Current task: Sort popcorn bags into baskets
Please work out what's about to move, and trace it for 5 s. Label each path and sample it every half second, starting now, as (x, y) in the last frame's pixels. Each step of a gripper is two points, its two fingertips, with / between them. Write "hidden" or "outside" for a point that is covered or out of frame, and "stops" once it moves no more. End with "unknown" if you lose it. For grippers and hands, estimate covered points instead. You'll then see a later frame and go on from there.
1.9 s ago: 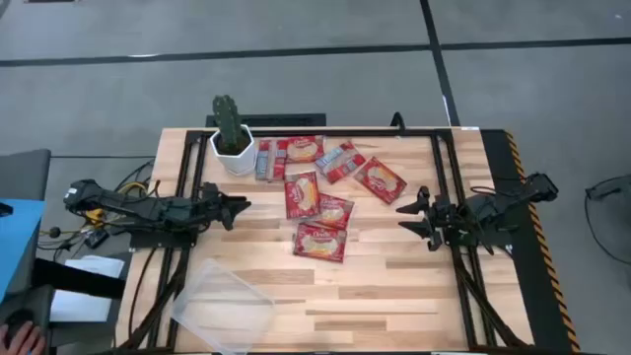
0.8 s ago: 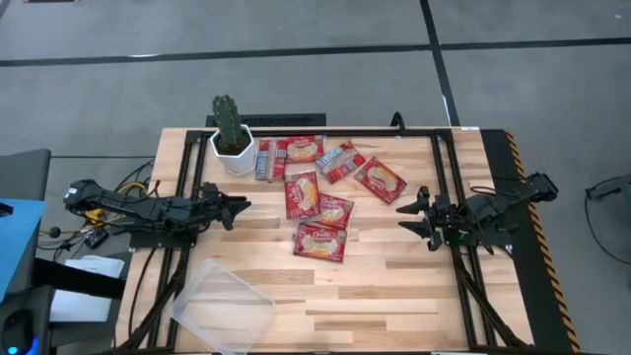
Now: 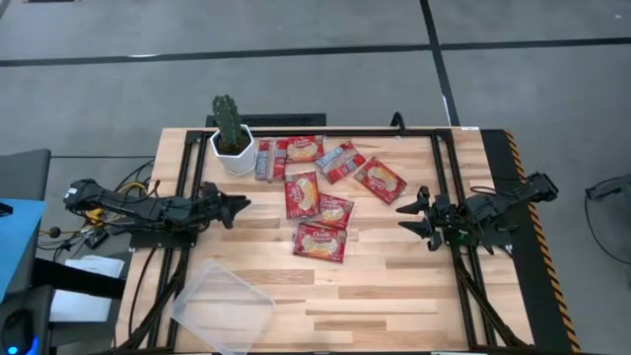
robot's left gripper: (247, 195)/(250, 200) (248, 192)/(246, 195) (269, 188)/(277, 192) (293, 200)/(303, 201) (288, 198)/(298, 199) (285, 195)/(295, 196) (282, 199)/(290, 198) (285, 200)/(292, 199) (297, 200)/(304, 199) (301, 202)/(304, 202) (307, 207)/(307, 206)
robot's right gripper: (399, 223)/(396, 210) (399, 223)/(396, 210) (400, 220)/(396, 213) (397, 198)/(397, 194) (380, 192)/(382, 190) (346, 189)/(349, 186) (328, 198)/(330, 196) (318, 205)/(320, 203) (317, 208)/(320, 205) (318, 208)/(320, 206) (323, 207)/(326, 204)

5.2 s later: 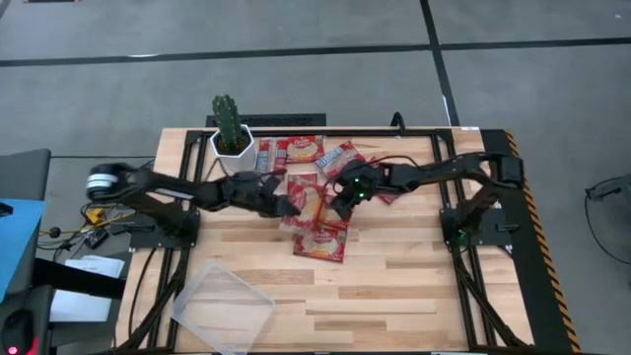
red popcorn bag: (302, 207) (263, 240) (246, 280) (232, 295) (219, 306) (214, 300) (213, 299) (216, 303) stops
robot's left gripper: (300, 214)/(300, 214) (259, 249)/(259, 249) (238, 292)/(238, 292) (227, 326)/(227, 326) (210, 320)/(210, 320) (204, 317)/(205, 317) (205, 313)/(206, 314) (199, 308)/(203, 311) (202, 304)/(214, 310) (235, 341)/(236, 341) (219, 329)/(219, 329)

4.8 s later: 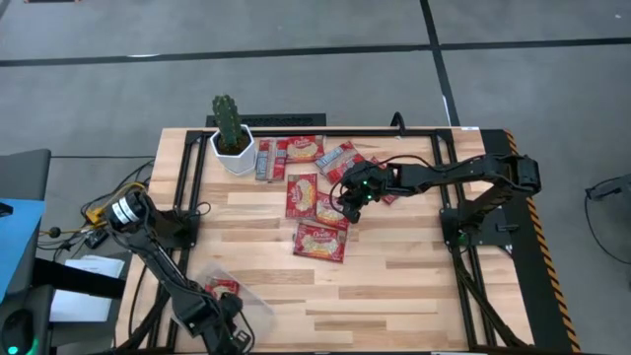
robot's left gripper: (228, 338)/(228, 338) (205, 320)/(205, 320) (230, 332)/(230, 332) (224, 329)/(224, 329) (234, 328)/(234, 328) (225, 330)/(225, 330) (211, 322)/(211, 322) (226, 332)/(226, 332) (212, 329)/(212, 329) (217, 328)/(217, 328) (248, 265)/(258, 266)

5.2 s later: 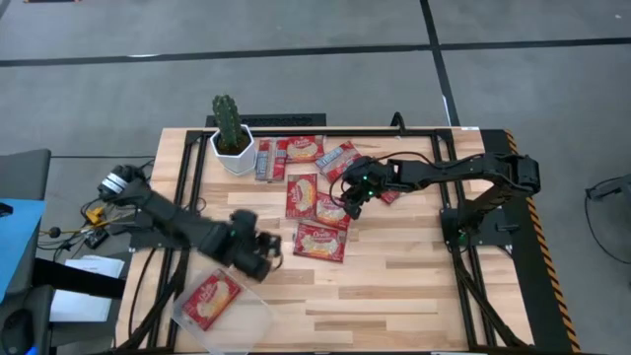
red popcorn bag: (302, 195) (302, 195) (302, 195) (303, 194) (306, 194) (307, 196) (308, 197) (299, 205) (268, 257) (243, 308) (243, 313)
robot's left gripper: (258, 235)/(271, 238) (278, 213)/(288, 214) (285, 204)/(294, 204) (296, 204)/(304, 205) (298, 203)/(305, 203) (299, 203)/(304, 203) (303, 204)/(303, 204) (297, 211)/(297, 211) (258, 267)/(258, 267) (233, 328)/(233, 328) (229, 333)/(229, 333)
robot's right gripper: (339, 201)/(341, 197) (333, 196)/(336, 193) (330, 205)/(332, 202) (329, 204)/(331, 201) (325, 203)/(327, 200) (316, 212)/(318, 208) (322, 214)/(324, 210) (331, 212)/(332, 208) (345, 198)/(347, 193) (345, 203)/(346, 198) (345, 204)/(346, 199)

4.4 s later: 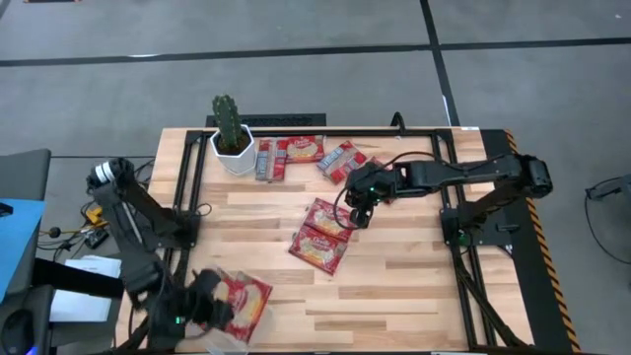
red popcorn bag: (244, 307) (243, 312) (242, 317) stops
red and blue popcorn bag: (271, 160) (271, 160) (271, 160) (271, 160) (271, 160) (271, 160) (271, 160) (271, 160) (271, 160) (272, 160) (280, 176)
robot's left gripper: (234, 319)/(234, 319) (230, 337)/(231, 337) (227, 325)/(234, 330) (251, 262)/(261, 264) (248, 200)/(257, 201) (242, 201)/(249, 199) (242, 197)/(248, 195) (244, 196)/(251, 195) (269, 179)/(269, 179) (280, 175)/(280, 175) (291, 206)/(291, 206)
robot's right gripper: (345, 202)/(347, 197) (345, 204)/(346, 199) (345, 204)/(346, 199) (337, 195)/(339, 190) (294, 183)/(296, 178) (274, 173)/(276, 169) (278, 178)/(281, 174) (286, 160)/(287, 155) (320, 120)/(320, 119) (355, 96)/(356, 96) (363, 110)/(363, 109)

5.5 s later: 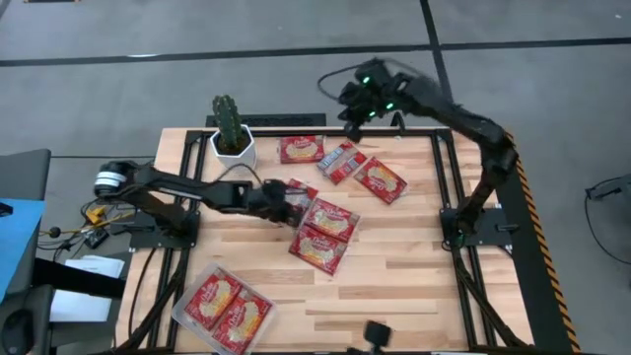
red and blue popcorn bag: (294, 202) (293, 203) (293, 204) (293, 204) (293, 205) (292, 208) (287, 220) (282, 233) (278, 243) stops
red popcorn bag: (302, 149) (302, 149) (302, 149) (302, 149) (302, 149) (302, 149) (302, 152) (303, 155) (303, 165) (302, 201) (302, 201)
robot's left gripper: (298, 212)/(298, 212) (285, 189)/(285, 189) (284, 191)/(284, 191) (285, 172)/(285, 172) (299, 161)/(299, 161) (294, 175)/(294, 175) (298, 168)/(298, 168) (295, 154)/(295, 154) (300, 187)/(300, 187) (306, 206)/(307, 206) (294, 178)/(303, 184)
robot's right gripper: (339, 118)/(339, 118) (317, 147)/(317, 147) (323, 164)/(323, 164) (328, 150)/(328, 150) (374, 116)/(374, 115) (390, 125)/(390, 125) (388, 128)/(389, 128) (388, 129)/(389, 128) (388, 129)/(388, 129) (386, 155)/(386, 155) (356, 197)/(357, 196)

